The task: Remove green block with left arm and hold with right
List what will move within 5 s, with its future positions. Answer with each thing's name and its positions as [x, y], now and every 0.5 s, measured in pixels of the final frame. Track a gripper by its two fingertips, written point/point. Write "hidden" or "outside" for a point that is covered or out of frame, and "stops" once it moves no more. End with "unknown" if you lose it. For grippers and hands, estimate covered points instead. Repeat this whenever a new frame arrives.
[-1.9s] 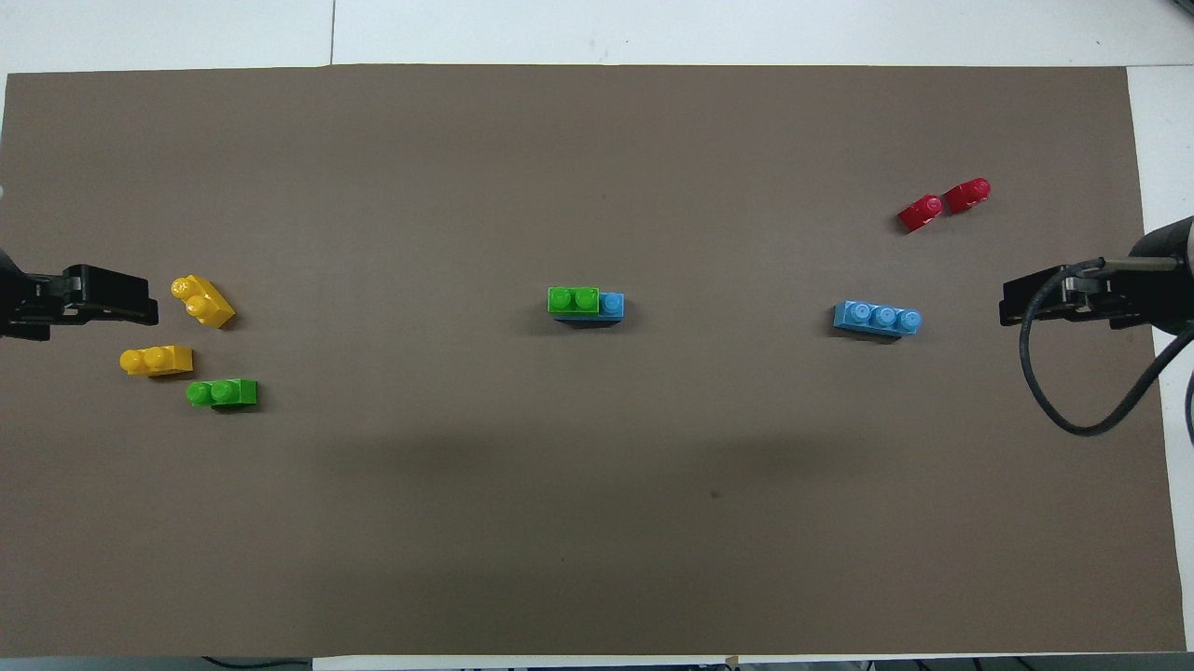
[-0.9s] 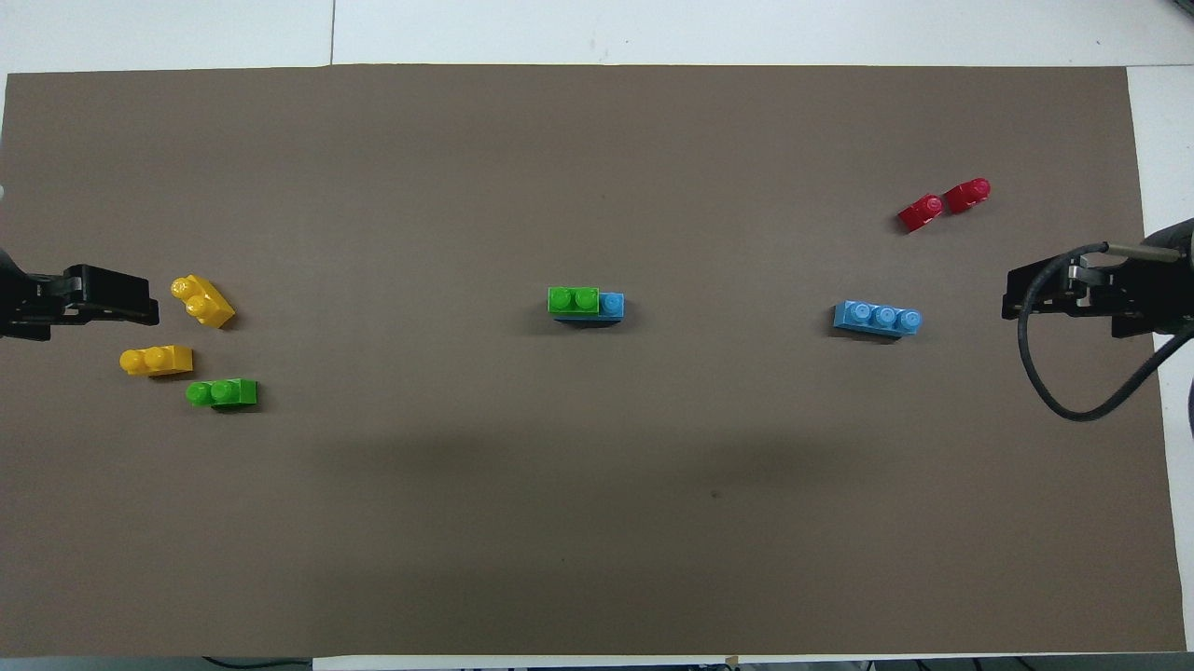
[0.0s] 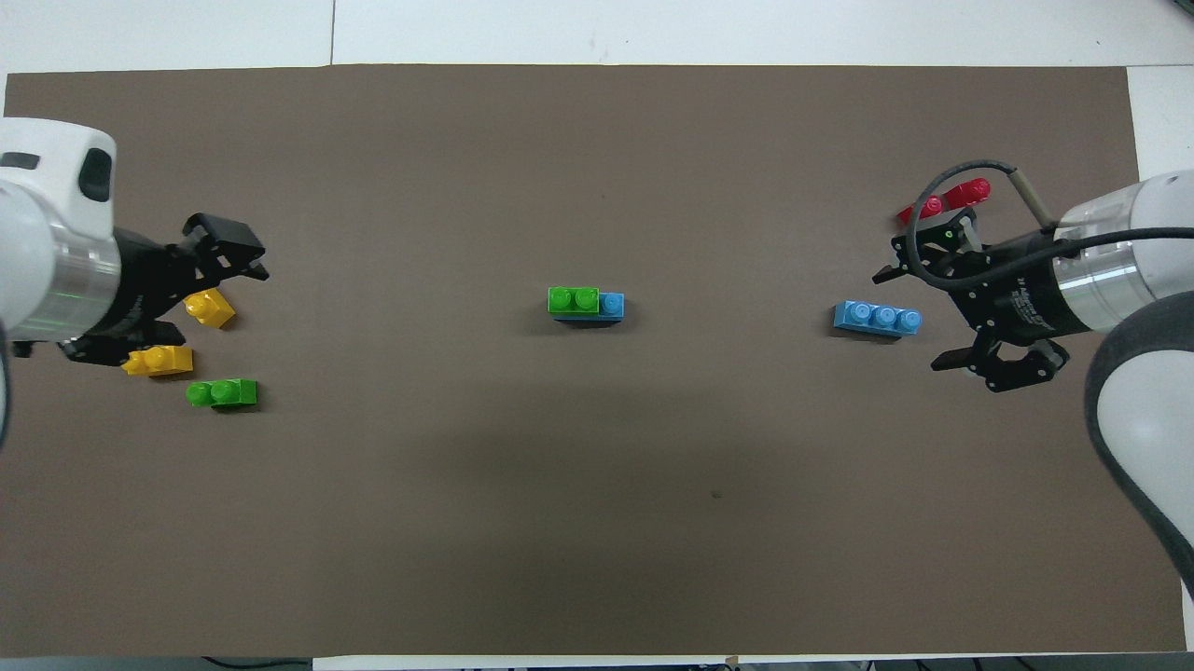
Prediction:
robot's left gripper: [255, 268]/[178, 329] [383, 244]/[366, 333] [481, 260]/[483, 339] [517, 258]/[525, 332] [553, 260]/[562, 329] stops
robot's right gripper: [934, 357]/[880, 278] [804, 329]/[789, 245] [677, 328]/[669, 253] [676, 340]/[661, 271] [670, 309]/[657, 241] [658, 310]/[646, 243] [631, 318]/[621, 253] [628, 321]/[620, 257] [614, 332]/[607, 268] [600, 318]/[597, 294] [593, 322]/[590, 298]

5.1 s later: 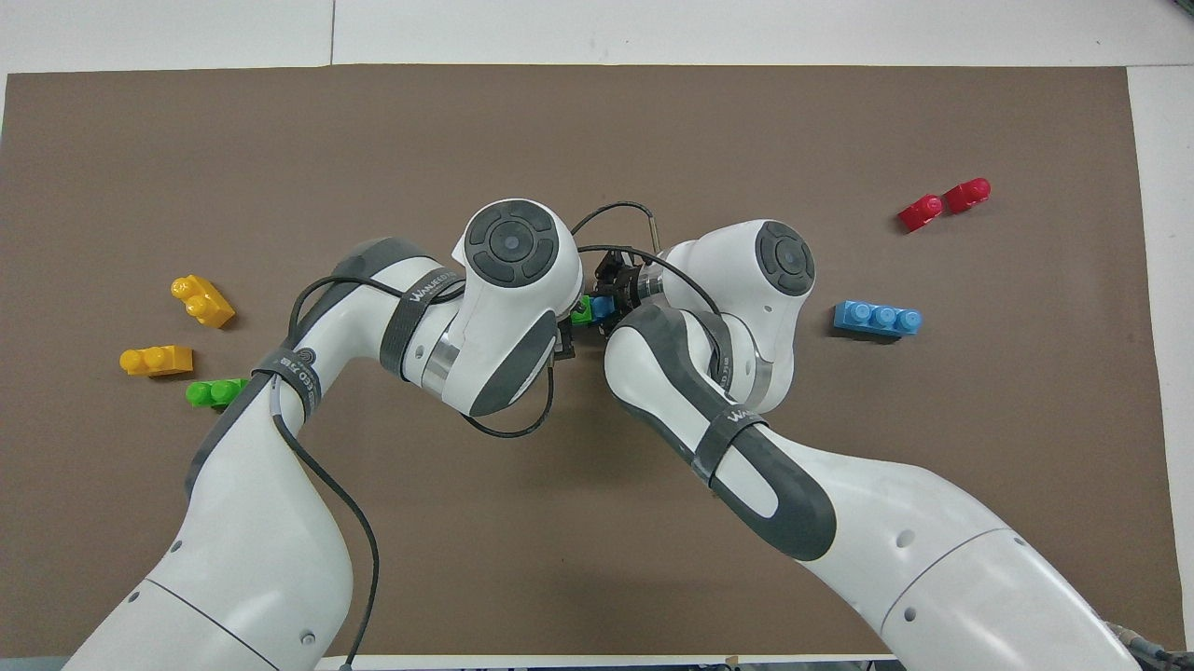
small green block: [569, 311] [571, 304] [554, 281] [462, 284] [331, 268] [302, 301] [288, 305] stops
long blue block: [582, 311] [584, 306] [584, 306] [638, 270] [792, 201] [828, 196] [827, 196] [834, 214] stops
robot's left gripper: [551, 271]/[561, 332] [558, 292]/[561, 316] [544, 271]/[547, 297] [454, 265]/[447, 292] [323, 248]/[306, 269] [304, 284]/[286, 301] [289, 284]/[271, 301] [286, 285]/[269, 301] [299, 275]/[250, 317] [274, 250]/[222, 294] [220, 233]/[141, 262]
robot's right gripper: [594, 321]/[591, 298] [598, 316]/[595, 293] [597, 316]/[594, 293] [650, 278]/[644, 254] [819, 214]/[811, 187] [837, 206]/[828, 182] [836, 203]/[828, 180] [846, 227]/[841, 205] [853, 234]/[845, 208] [874, 238]/[852, 175] [898, 216]/[866, 148]

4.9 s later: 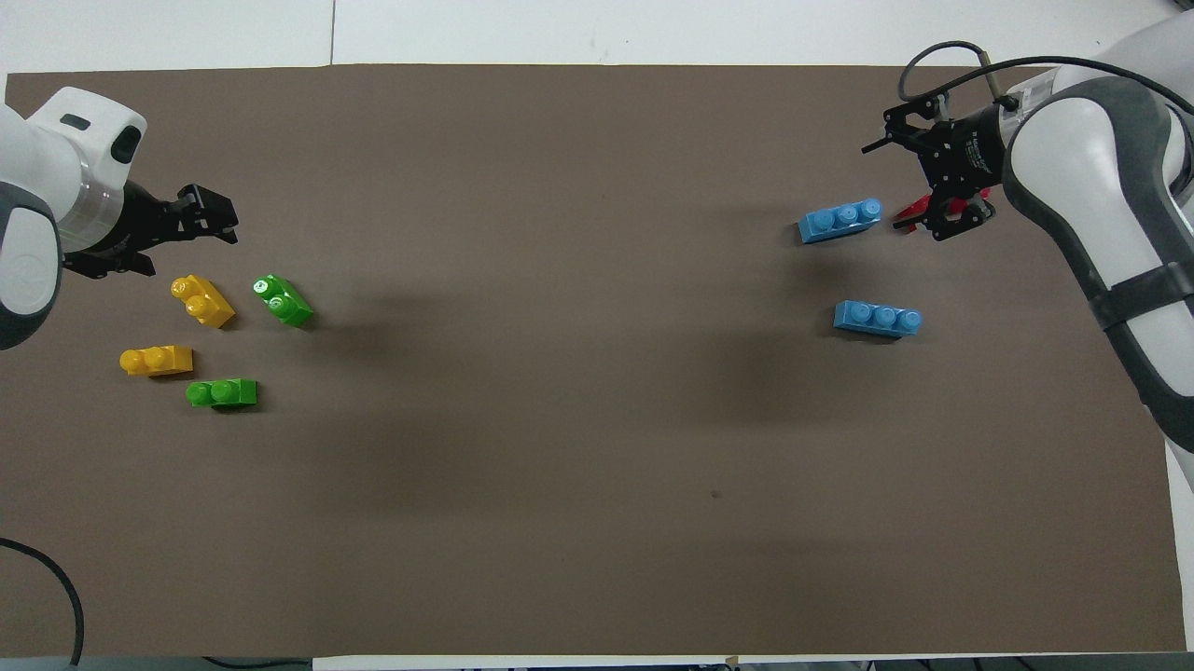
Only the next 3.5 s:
robot's left gripper: [224, 233]/[147, 263] [175, 259]/[80, 278] [147, 320]/[43, 330] [144, 322]/[38, 328] [158, 316]/[57, 327] stops
robot's right gripper: [897, 219]/[868, 150] [944, 205]/[882, 154] [1028, 208]/[942, 180] [1095, 245]/[999, 226] [1104, 293]/[1004, 276] [1109, 299]/[1009, 282] [1127, 298]/[1023, 281] unknown

